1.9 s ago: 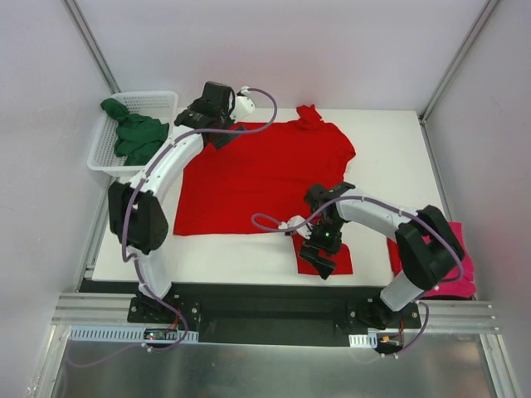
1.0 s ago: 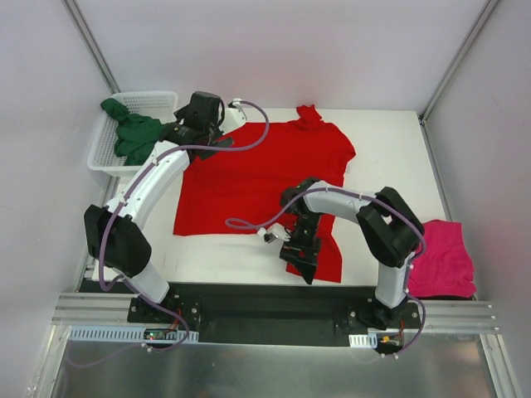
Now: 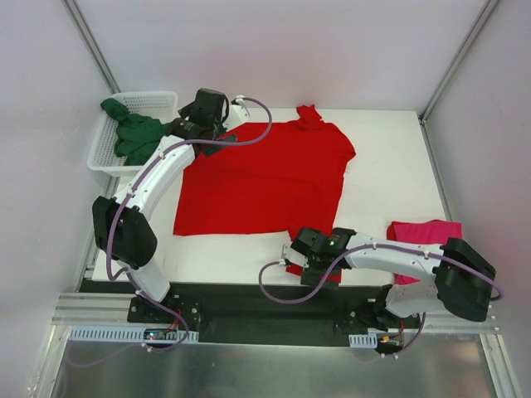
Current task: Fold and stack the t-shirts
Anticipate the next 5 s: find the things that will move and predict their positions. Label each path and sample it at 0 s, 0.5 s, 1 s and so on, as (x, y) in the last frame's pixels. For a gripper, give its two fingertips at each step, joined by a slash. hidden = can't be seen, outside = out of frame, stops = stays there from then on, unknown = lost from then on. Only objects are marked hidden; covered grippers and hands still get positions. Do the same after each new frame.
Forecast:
robot's left gripper: (190, 114)/(206, 142) (221, 114)/(233, 141) (288, 140)/(293, 168) (300, 156)/(303, 182) (303, 161)/(306, 187) (305, 163)/(307, 189) (306, 163)/(308, 189) (309, 159)/(311, 185) (308, 158)/(310, 185) stops
robot's right gripper: (330, 281)/(333, 253) (329, 293)/(327, 266) (334, 297)/(329, 272) (334, 299)/(330, 277) (327, 292)/(324, 271) (327, 285)/(324, 264) (328, 283)/(327, 269) (325, 275)/(325, 275) (315, 282)/(315, 282) (309, 299)/(311, 275) (313, 275)/(320, 252)

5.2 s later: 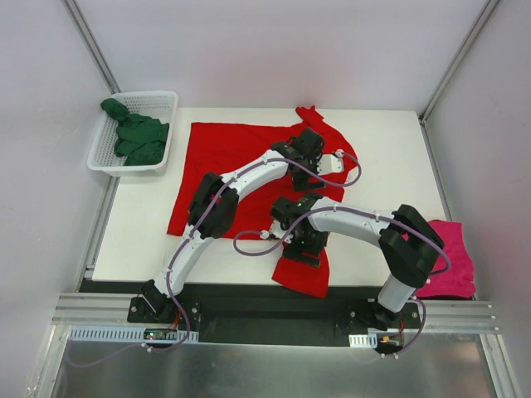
robot's left gripper: (303, 160)/(305, 187) (302, 159)/(303, 186) (300, 162)/(302, 188) (298, 162)/(300, 188) (298, 162)/(300, 188) (299, 162)/(300, 188) (296, 160)/(298, 187) (255, 160)/(265, 185) (236, 187)/(245, 211) (226, 196)/(237, 220) (224, 183)/(237, 208)
robot's right gripper: (317, 267)/(323, 247) (328, 271)/(333, 254) (322, 269)/(327, 254) (320, 267)/(322, 258) (321, 265)/(321, 265) (320, 274)/(321, 270) (315, 267)/(320, 249) (320, 230)/(328, 213) (328, 224)/(336, 208) (333, 210)/(339, 194) (335, 201)/(344, 185)

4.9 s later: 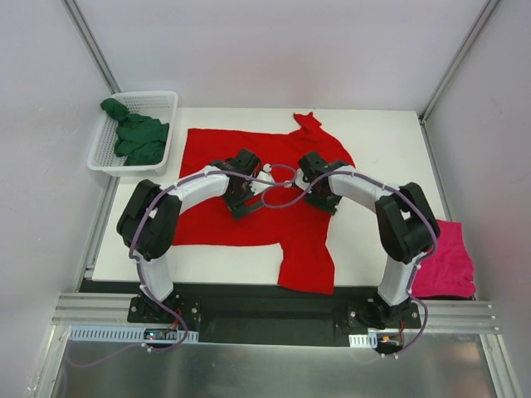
red t-shirt: (263, 193) (262, 193) (262, 193) (262, 193) (264, 193) (269, 187) stops
robot's left gripper: (225, 192)/(237, 216) (203, 158)/(222, 181) (186, 170)/(205, 193) (182, 173)/(200, 197) (182, 174)/(200, 198) (182, 174)/(200, 198) (181, 171)/(200, 196) (185, 184)/(202, 208) (185, 205)/(196, 230) (178, 208)/(188, 234) (172, 211)/(181, 239)
robot's right gripper: (335, 209)/(343, 193) (336, 174)/(346, 159) (339, 165)/(350, 153) (335, 185)/(344, 174) (346, 171)/(355, 158) (339, 150)/(346, 136) (347, 152)/(355, 137) (340, 244)/(346, 230) (333, 256)/(336, 240) (343, 273)/(343, 257) (349, 286)/(346, 270)

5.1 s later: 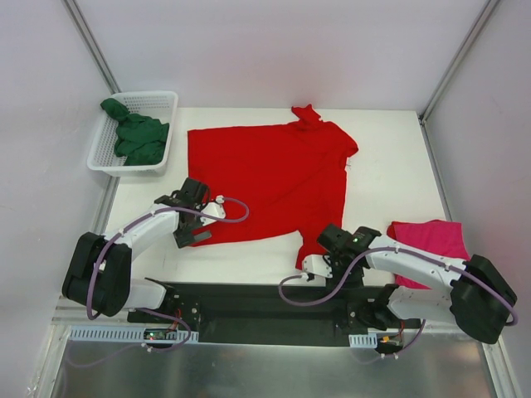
robot's left gripper: (170, 211)/(180, 239) (169, 211)/(178, 238) (169, 211)/(178, 238) (168, 212)/(178, 239) (170, 209)/(180, 236) (174, 219)/(181, 249) (176, 229)/(179, 259) (184, 224)/(183, 251) (184, 228)/(183, 248) (183, 229)/(183, 245) (179, 235)/(180, 251)
robot's right gripper: (351, 287)/(348, 271) (346, 279)/(344, 263) (343, 279)/(342, 272) (339, 279)/(339, 279) (336, 281)/(336, 281) (336, 290)/(336, 290) (332, 292)/(332, 292) stops

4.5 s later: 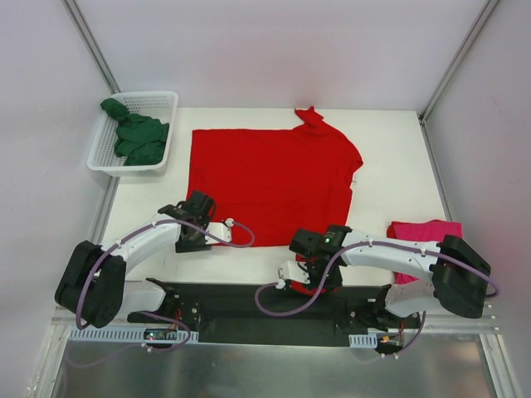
red t-shirt: (273, 191) (273, 191) (273, 191) (273, 191) (272, 192) (271, 197) (269, 203) (268, 203) (268, 200) (267, 198) (267, 196)
robot's left gripper: (182, 229)/(183, 245) (179, 235)/(180, 251) (179, 233)/(180, 249) (181, 239)/(181, 240) (181, 238)/(181, 239) (177, 241)/(177, 242) (172, 246)/(172, 248) (170, 249)/(170, 251) (170, 253)/(170, 254) stops
robot's right gripper: (329, 290)/(329, 290) (329, 290)/(329, 290) (329, 290)/(329, 290) (329, 290)/(329, 290) (318, 284)/(318, 284) (322, 289)/(322, 289) (326, 295)/(326, 295) (320, 267)/(320, 267) (316, 236)/(316, 236) (311, 211)/(311, 211) (309, 195)/(309, 195)

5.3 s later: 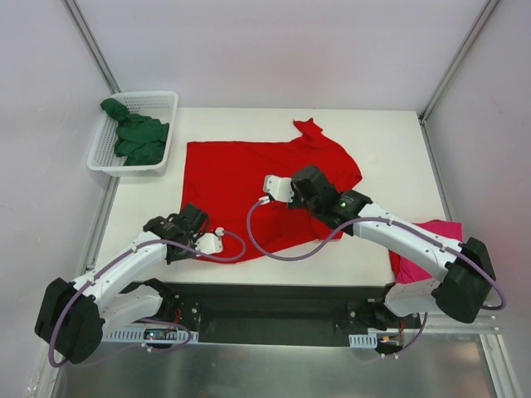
robot's left gripper: (169, 250)/(170, 251) (165, 235)/(165, 237) (164, 234)/(164, 236) (163, 215)/(170, 245) (168, 225)/(175, 255) (168, 253)/(173, 277) (177, 257)/(180, 280) (178, 251)/(183, 272) (181, 257)/(181, 258) (181, 245)/(181, 246) (174, 238)/(175, 239)
robot's right gripper: (307, 185)/(307, 185) (309, 183)/(309, 183) (314, 179)/(314, 179) (312, 174)/(312, 174) (311, 175)/(311, 175) (311, 178)/(311, 178) (311, 182)/(311, 182) (311, 184)/(311, 184) (309, 185)/(309, 185) (308, 183)/(308, 183) (308, 174)/(308, 174)

